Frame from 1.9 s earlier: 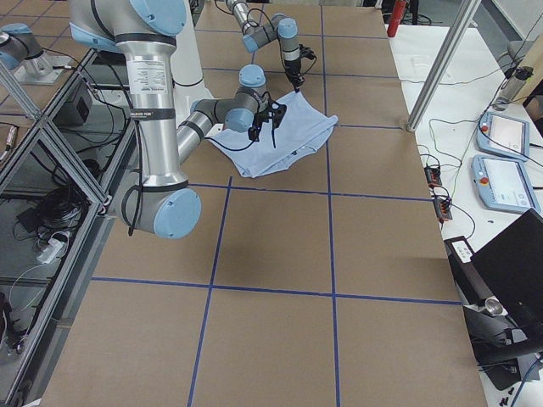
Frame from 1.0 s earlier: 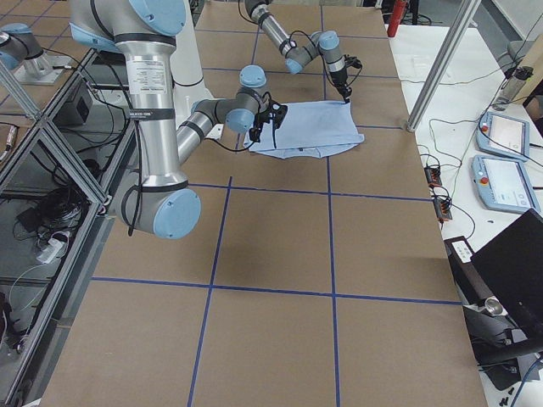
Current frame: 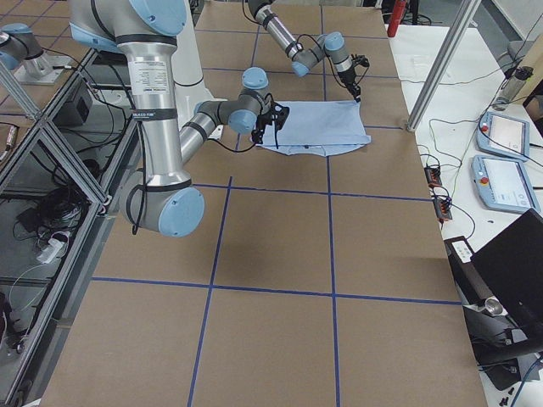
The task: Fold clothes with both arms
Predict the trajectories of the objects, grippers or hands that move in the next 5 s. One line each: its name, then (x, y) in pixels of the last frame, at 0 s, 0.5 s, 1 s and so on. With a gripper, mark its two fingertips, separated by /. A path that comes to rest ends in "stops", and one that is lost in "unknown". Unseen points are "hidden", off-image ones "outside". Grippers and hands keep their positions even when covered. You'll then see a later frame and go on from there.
robot's left gripper: (357, 101)/(359, 102) (354, 88)/(361, 94) (344, 76)/(350, 82) (342, 74)/(348, 79) stops
robot's right gripper: (270, 126)/(261, 143) (275, 128)/(270, 145) (276, 122)/(274, 138) (275, 119)/(274, 135) (273, 121)/(273, 134) (270, 127)/(274, 135) (262, 131)/(268, 137) stops

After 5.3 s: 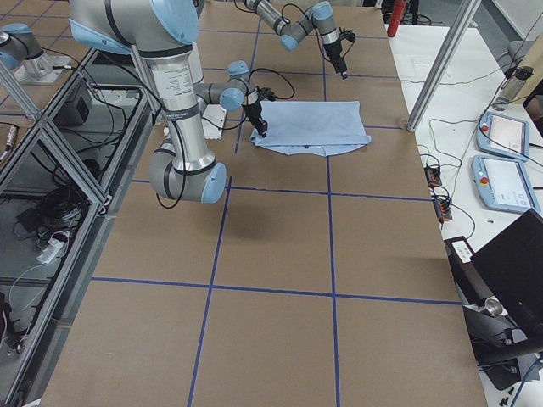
robot's left gripper: (338, 74)/(344, 79) (338, 74)/(344, 79) (338, 74)/(344, 79) (338, 74)/(344, 80) (338, 74)/(344, 80) (338, 74)/(344, 80) (337, 75)/(343, 81) (307, 80)/(314, 85) (263, 93)/(272, 99) (248, 100)/(256, 107) (249, 102)/(255, 108)
robot's right gripper: (260, 135)/(264, 137) (258, 136)/(262, 139) (262, 137)/(262, 137) (266, 137)/(266, 137) (256, 155)/(256, 155) (260, 147)/(260, 149) (271, 131)/(270, 144) (277, 120)/(275, 136) stops

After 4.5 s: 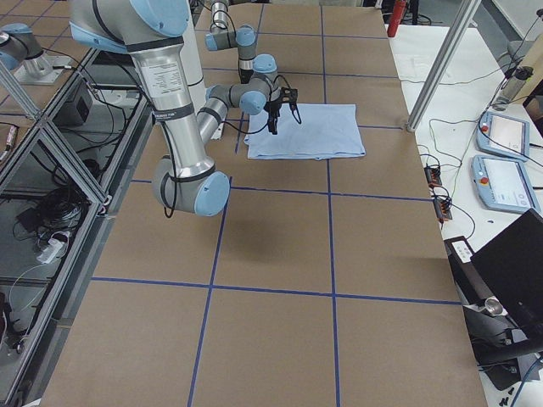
robot's right gripper: (277, 117)/(275, 134) (277, 118)/(275, 134) (278, 119)/(275, 135) (278, 119)/(275, 135) (278, 120)/(275, 136) (278, 120)/(275, 136) (278, 121)/(275, 137) (272, 121)/(266, 136) (259, 129)/(249, 142) (255, 136)/(244, 149) (255, 137)/(244, 150)

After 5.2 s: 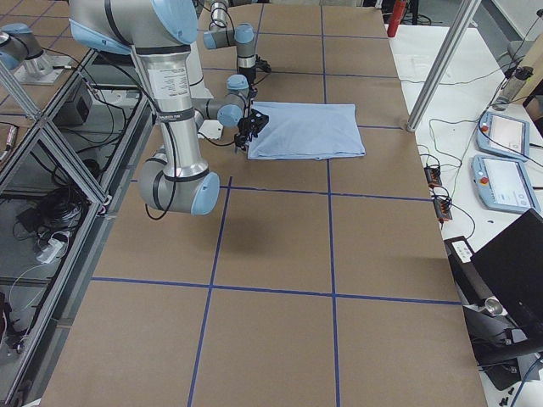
light blue shirt: (305, 131) (305, 131) (304, 131) (302, 129) (299, 128) (294, 127) (292, 126) (300, 126) stops
robot's left gripper: (250, 105)/(251, 105) (250, 105)/(251, 105) (250, 105)/(250, 105) (250, 105)/(250, 105) (244, 94)/(244, 94) (234, 85)/(234, 85) (258, 82)/(259, 82) (297, 88)/(298, 88) (328, 82)/(335, 85) (328, 72)/(338, 77) (336, 49)/(341, 55)
robot's right gripper: (255, 138)/(244, 150) (254, 140)/(246, 150) (253, 142)/(250, 146) (254, 140)/(253, 141) (248, 127)/(247, 128) (237, 116)/(236, 117) (266, 119)/(266, 120) (304, 121)/(303, 122) (340, 121)/(334, 130) (331, 123)/(324, 136) (329, 123)/(328, 136)

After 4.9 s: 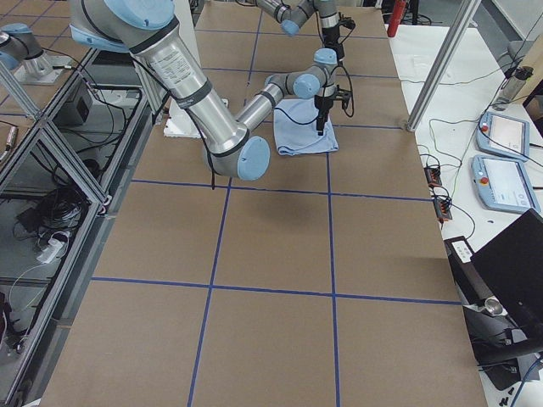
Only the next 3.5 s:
robot's left gripper: (334, 54)/(341, 59) (342, 10)/(342, 18) outside outside outside stops
robot's right gripper: (327, 122)/(325, 135) (338, 160)/(344, 177) (318, 221)/(325, 247) (306, 240)/(310, 267) (301, 249)/(303, 277) (298, 254)/(299, 283) (289, 264)/(289, 295) (288, 266)/(287, 297)

